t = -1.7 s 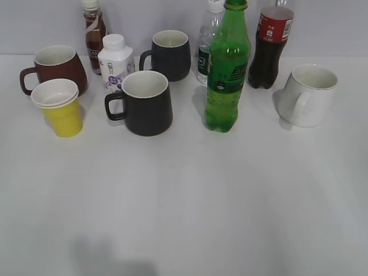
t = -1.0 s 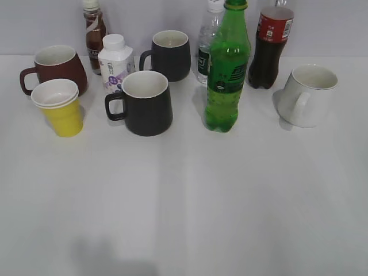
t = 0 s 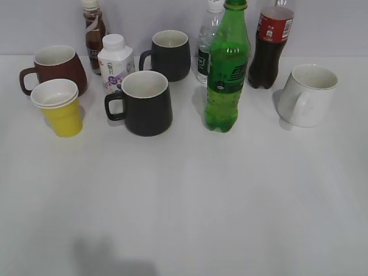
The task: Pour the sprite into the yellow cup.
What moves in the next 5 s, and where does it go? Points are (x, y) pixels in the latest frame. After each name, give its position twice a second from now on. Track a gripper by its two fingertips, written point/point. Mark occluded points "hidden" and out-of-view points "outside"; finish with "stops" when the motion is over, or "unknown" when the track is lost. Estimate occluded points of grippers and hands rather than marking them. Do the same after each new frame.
yellow paper cup: (60, 107) (60, 107) (60, 107) (60, 107) (60, 107) (60, 107) (60, 107) (60, 106) (64, 110) (68, 114) (87, 126)
robot's left gripper: outside outside outside outside outside/(0, 74) (18, 114)/(54, 118) (43, 115)/(76, 121) (58, 114)/(88, 120) (66, 98)/(89, 102) (67, 106)/(85, 110) (102, 123)/(116, 135)
robot's right gripper: outside outside outside (354, 64)/outside (296, 67)/(336, 57) (275, 77)/(311, 68) (267, 56)/(302, 49) (248, 74)/(280, 65) (228, 81)/(258, 69) (210, 82)/(236, 70) (205, 76)/(225, 67)

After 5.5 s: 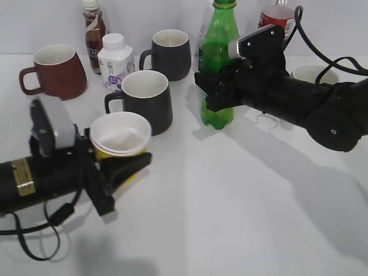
yellow paper cup: (121, 147) (135, 137) (144, 137) (147, 143) (162, 141) (165, 144) (165, 149) (165, 153) (166, 156) (167, 158) (167, 159)
green Sprite bottle: (220, 67) (214, 58) (210, 60) (209, 69) (209, 75) (210, 78) (211, 81) stops
robot's left gripper: (135, 141)/(146, 157) (150, 132)/(163, 148) (160, 129)/(172, 147) (163, 137)/(174, 154) (178, 136)/(189, 153) (178, 139)/(189, 157) (179, 144)/(189, 162) (179, 146)/(189, 165) (180, 152)/(190, 172) stops
robot's right gripper: (199, 79)/(216, 69) (193, 80)/(207, 60) (201, 77)/(210, 51) (204, 84)/(208, 57) (206, 85)/(207, 58) (207, 85)/(206, 58) (208, 85)/(205, 59) stops

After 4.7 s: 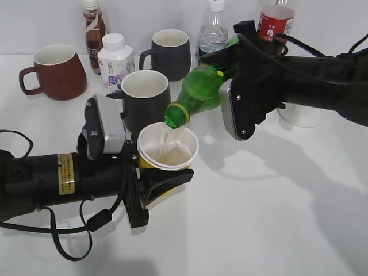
yellow paper cup: (167, 159) (167, 159) (167, 159) (167, 160) (164, 158) (148, 143) (132, 128) (101, 109) (63, 90) (54, 88) (68, 101)
green Sprite bottle: (210, 83) (210, 83) (210, 83) (210, 83) (210, 80) (214, 63) (217, 46) (223, 35) (231, 40) (232, 52) (232, 53)
robot's left gripper: (180, 154)/(190, 174) (180, 154)/(190, 174) (180, 154)/(189, 174) (180, 154)/(189, 174) (180, 155)/(189, 175) (182, 151)/(191, 171) (167, 132)/(179, 148) (113, 100)/(129, 109) (60, 83)/(78, 89) (60, 87)/(77, 91) (76, 100)/(92, 103)
robot's right gripper: (210, 84)/(205, 59) (211, 83)/(205, 59) (211, 83)/(205, 59) (211, 83)/(205, 59) (211, 82)/(205, 58) (211, 81)/(207, 55) (205, 80)/(212, 54) (207, 50)/(225, 32) (212, 43)/(232, 32) (211, 61)/(231, 52) (211, 62)/(230, 52)

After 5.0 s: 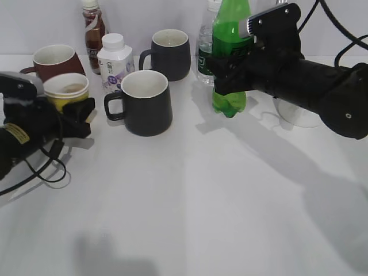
green Sprite bottle: (232, 53) (232, 53) (226, 64) (225, 64) (226, 65) (226, 67) (227, 67) stops
robot's left gripper: (76, 100)/(92, 103) (71, 104)/(95, 110) (63, 110)/(89, 115) (54, 122)/(81, 128) (40, 131)/(69, 138) (37, 132)/(66, 137) (23, 149)/(53, 148) outside/(28, 161) outside outside outside
robot's right gripper: (211, 62)/(230, 52) (211, 61)/(230, 52) (205, 74)/(224, 65) (204, 74)/(225, 63) (202, 77)/(227, 65) (206, 72)/(234, 61) (215, 90)/(243, 82) (227, 111)/(256, 102) (254, 144)/(287, 127) (328, 225)/(356, 191) outside

